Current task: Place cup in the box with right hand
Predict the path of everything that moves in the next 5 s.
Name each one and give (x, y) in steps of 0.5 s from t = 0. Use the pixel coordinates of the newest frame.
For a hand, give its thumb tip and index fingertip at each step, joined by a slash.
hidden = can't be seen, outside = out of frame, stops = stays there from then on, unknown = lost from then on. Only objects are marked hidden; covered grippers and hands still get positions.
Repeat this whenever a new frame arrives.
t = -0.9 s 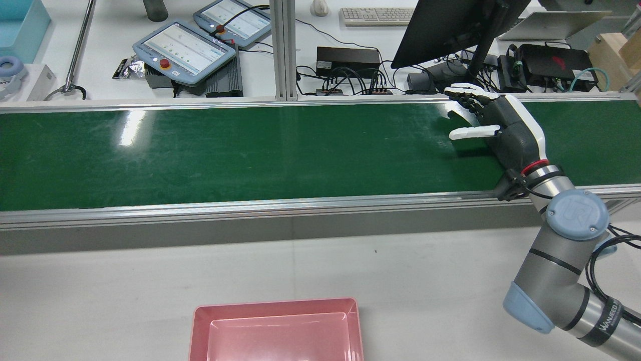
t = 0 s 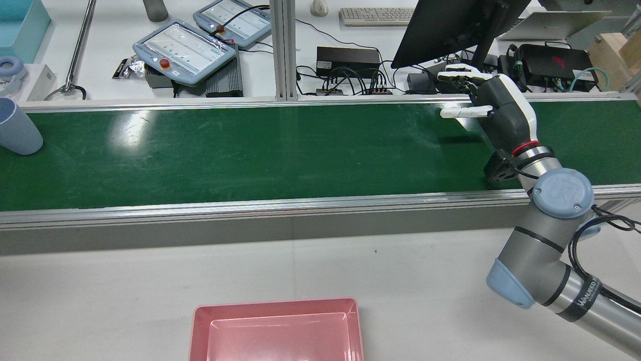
blue plastic cup: (13, 126) (75, 124) (140, 121) (204, 119) (270, 118) (334, 116) (395, 115) (439, 111) (463, 103) (438, 112) (383, 167)
right five-fingered robot hand: (441, 113)/(438, 74) (440, 115)/(438, 73) (438, 111)/(436, 74) (436, 119)/(433, 77) (432, 114)/(431, 77) (429, 124)/(425, 84) (426, 129)/(422, 89) (427, 121)/(425, 85) (440, 111)/(439, 81) (415, 128)/(408, 95) (361, 192)/(345, 153)

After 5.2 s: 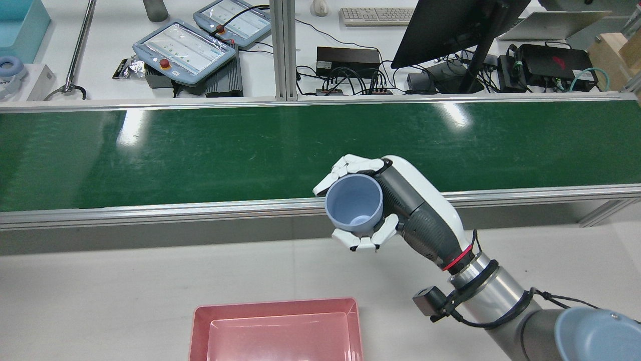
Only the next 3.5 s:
blue plastic cup: (355, 204) (311, 294) (300, 314) (284, 325) (264, 329) (244, 333) (235, 335) (235, 335)
right five-fingered robot hand: (335, 233)/(314, 192) (295, 328)/(270, 283) (297, 352)/(259, 293) (340, 312)/(302, 252) (408, 235)/(378, 182) (476, 157)/(454, 112) (569, 111)/(548, 75) (640, 98)/(618, 68)

